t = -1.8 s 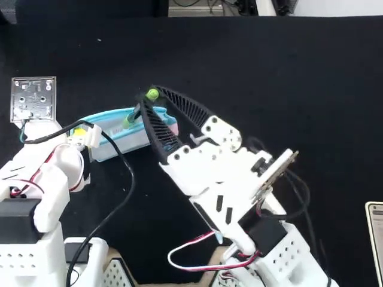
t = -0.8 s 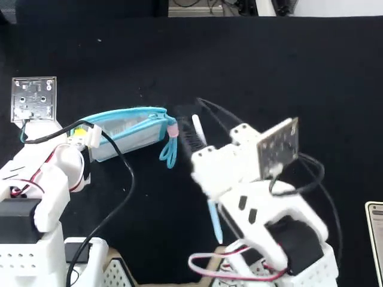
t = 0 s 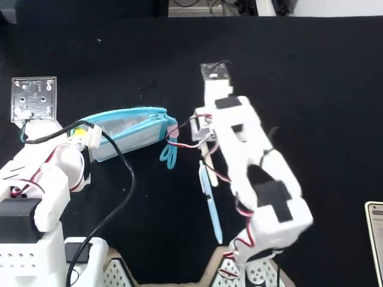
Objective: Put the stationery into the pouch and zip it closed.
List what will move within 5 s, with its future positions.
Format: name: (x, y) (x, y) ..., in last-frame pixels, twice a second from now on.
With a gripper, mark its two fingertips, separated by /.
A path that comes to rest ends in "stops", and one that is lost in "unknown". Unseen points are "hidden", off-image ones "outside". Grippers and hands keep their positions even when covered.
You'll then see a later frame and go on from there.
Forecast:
white pen: (205, 150) (215, 150) (241, 158) hidden hidden (247, 145) (236, 139) (183, 118) (147, 107) (148, 108) (140, 119)
right gripper: (196, 127)/(208, 124) (207, 125)/(215, 123) (231, 131)/(238, 128) (233, 126)/(240, 123) (234, 120)/(242, 118) (236, 114)/(244, 111) (226, 101)/(238, 96) (189, 100)/(203, 90) (154, 97)/(166, 85) (155, 97)/(168, 86) (149, 111)/(160, 102)

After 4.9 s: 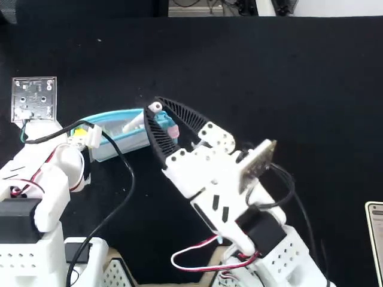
light blue pen: (211, 202) (211, 202) (211, 202) (211, 202) (211, 202) (215, 202) (236, 196) (252, 187) (262, 166) (227, 131) (172, 117)
right gripper: (145, 107)/(156, 97) (163, 126)/(177, 118) (181, 145)/(197, 139) (195, 161)/(213, 157) (194, 167)/(208, 163) (202, 168)/(209, 165) (220, 162)/(227, 159) (235, 153)/(242, 150) (248, 131)/(256, 127) (224, 110)/(237, 102) (176, 108)/(189, 96)

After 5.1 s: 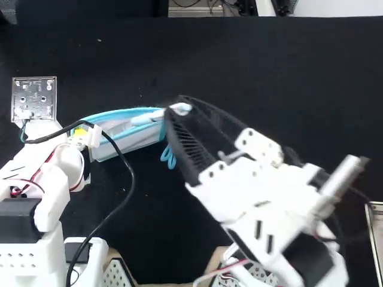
light blue pen: (160, 115) (141, 120) (125, 130) (125, 130) (125, 130) (125, 130) (125, 130) (126, 132) (127, 136) stops
right gripper: (166, 108)/(179, 96) (145, 109)/(155, 100) (117, 127)/(132, 108) (183, 126)/(202, 114) (168, 135)/(185, 120) (164, 144)/(183, 127) (165, 143)/(187, 130) (167, 143)/(188, 131) (178, 139)/(195, 129) (174, 137)/(193, 127) (167, 139)/(183, 131)

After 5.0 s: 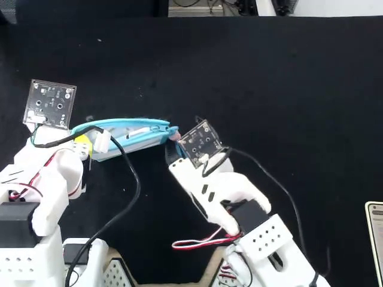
mesh pouch with blue zipper: (124, 138) (124, 138) (124, 137) (123, 137) (123, 136) (123, 133) (120, 127) (119, 125) (119, 124) (118, 123) (113, 126)
left gripper: (73, 134)/(79, 133) (73, 134)/(79, 133) (73, 133)/(79, 132) (73, 132)/(79, 131) (71, 130)/(82, 129) (59, 120)/(92, 122) (67, 130)/(102, 134) (87, 133)/(118, 139) (86, 125)/(117, 129) (73, 117)/(106, 116) (68, 128)/(101, 124)
right gripper: (167, 139)/(183, 131) (169, 134)/(189, 116) (173, 135)/(188, 121) (176, 137)/(188, 126) (176, 134)/(185, 126) (159, 114)/(169, 106) (157, 103)/(167, 93) (162, 103)/(172, 93) (157, 128)/(166, 115) (145, 148)/(154, 134) (133, 143)/(142, 130)

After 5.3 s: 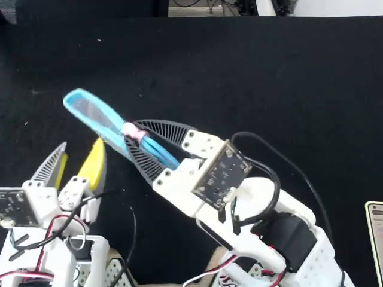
mesh pouch with blue zipper: (108, 128) (118, 130) (119, 127) (112, 126) (115, 130) (119, 129) (118, 130) (117, 129) (119, 125) (128, 133) (133, 139)
left gripper: (66, 142)/(101, 137) (111, 153)/(144, 167) (127, 139)/(153, 161) (108, 135)/(141, 150) (103, 144)/(140, 156) (103, 137)/(138, 148) (118, 143)/(151, 161) (114, 134)/(148, 145) (111, 139)/(125, 143) (116, 151)/(127, 153) (121, 158)/(132, 161)
right gripper: (124, 135)/(133, 121) (129, 124)/(137, 112) (130, 123)/(139, 111) (130, 125)/(139, 112) (129, 125)/(138, 113) (130, 124)/(139, 112) (130, 124)/(139, 112) (130, 125)/(139, 112) (135, 130)/(144, 117) (162, 104)/(169, 96) (168, 128)/(181, 113)

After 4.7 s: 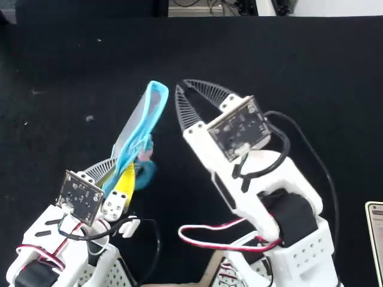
right gripper: (178, 85)/(183, 80) (162, 143)/(178, 124) (149, 150)/(166, 125) (147, 149)/(164, 124) (152, 146)/(169, 124) (146, 152)/(162, 128) (137, 156)/(152, 132) (138, 151)/(152, 128) (140, 149)/(155, 125) (146, 144)/(158, 124) (155, 136)/(162, 125)

